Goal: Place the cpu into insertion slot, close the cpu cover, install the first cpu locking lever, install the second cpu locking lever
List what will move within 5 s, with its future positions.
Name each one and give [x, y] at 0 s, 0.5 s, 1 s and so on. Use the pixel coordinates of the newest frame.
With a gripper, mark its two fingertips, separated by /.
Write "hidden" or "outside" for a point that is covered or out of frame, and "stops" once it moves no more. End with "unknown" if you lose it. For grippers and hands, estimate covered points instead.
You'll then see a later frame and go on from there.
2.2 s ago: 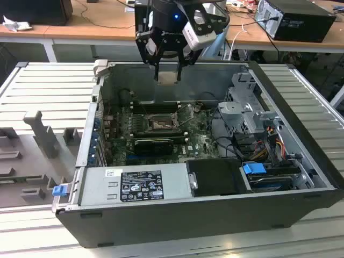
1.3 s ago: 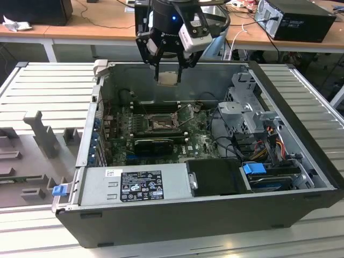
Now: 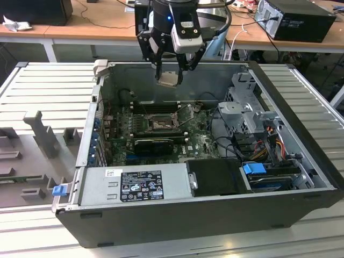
gripper: [178, 83]/[161, 79] [179, 84]/[161, 79] [179, 85]/[162, 79] [179, 86]/[163, 79] [179, 87]/[164, 79] [179, 87]/[165, 79] [179, 88]/[167, 79] [179, 88]/[168, 79] [179, 89]/[169, 79] stops

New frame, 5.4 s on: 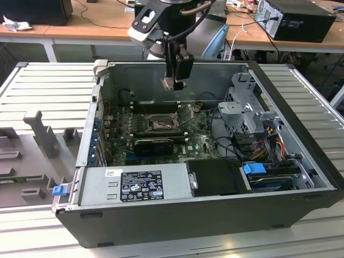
square silver CPU chip: [173, 83] [174, 84] [174, 85] [174, 89] [174, 90] [173, 92] [173, 94] [172, 96] [172, 99] [171, 103] [169, 106]
gripper: [177, 91]/[172, 79] [177, 91]/[173, 80] [176, 92]/[173, 81] [176, 96]/[173, 85] [176, 97]/[173, 86] [176, 99]/[173, 88] [175, 102]/[172, 91] [174, 104]/[171, 93] [173, 107]/[171, 96] [172, 111]/[170, 100] [170, 115]/[168, 104]

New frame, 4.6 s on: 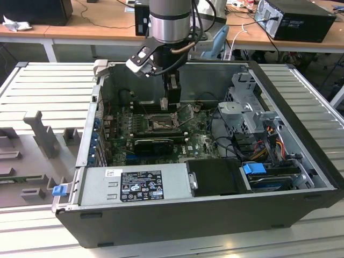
square silver CPU chip: [170, 103] [168, 107] [166, 110] [164, 114] [163, 117] [162, 118] [162, 119] stops
gripper: [172, 111]/[170, 100] [170, 115]/[168, 104] [167, 118]/[165, 107] [164, 121]/[163, 110] [164, 124]/[162, 114] [163, 126]/[162, 115] [162, 128]/[161, 117] stops

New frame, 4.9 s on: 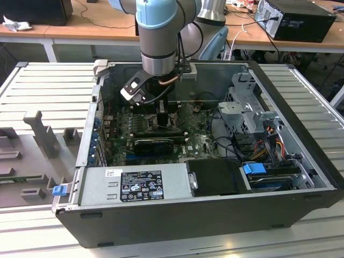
gripper: [162, 130]/[161, 117] [162, 129]/[161, 116] [162, 126]/[161, 119] [162, 122]/[162, 122] [162, 122]/[162, 122] [162, 122]/[162, 121] [162, 121]/[162, 121] [162, 121]/[162, 120] [162, 117]/[162, 117] [162, 114]/[162, 114] [163, 111]/[163, 111]

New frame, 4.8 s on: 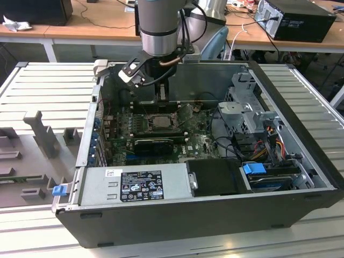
gripper: [162, 112]/[162, 112] [169, 111]/[169, 111] [170, 108]/[170, 108] [172, 105]/[172, 105] [180, 105]/[179, 105] [186, 105]/[186, 105] [190, 106]/[190, 106] [194, 108]/[194, 107] [197, 109]/[197, 109] stops

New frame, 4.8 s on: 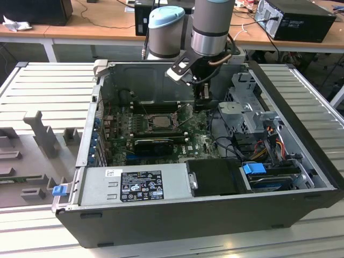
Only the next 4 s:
metal CPU socket cover: [184, 115] [183, 114] [180, 115] [174, 117] [168, 119] [162, 121] stops
gripper: [197, 111]/[197, 111] [197, 112]/[197, 111] [191, 112]/[191, 112] [184, 113]/[184, 113] [179, 113]/[179, 113] [176, 115]/[176, 115] [170, 118]/[170, 118] [164, 118]/[164, 118] [161, 118]/[161, 118]

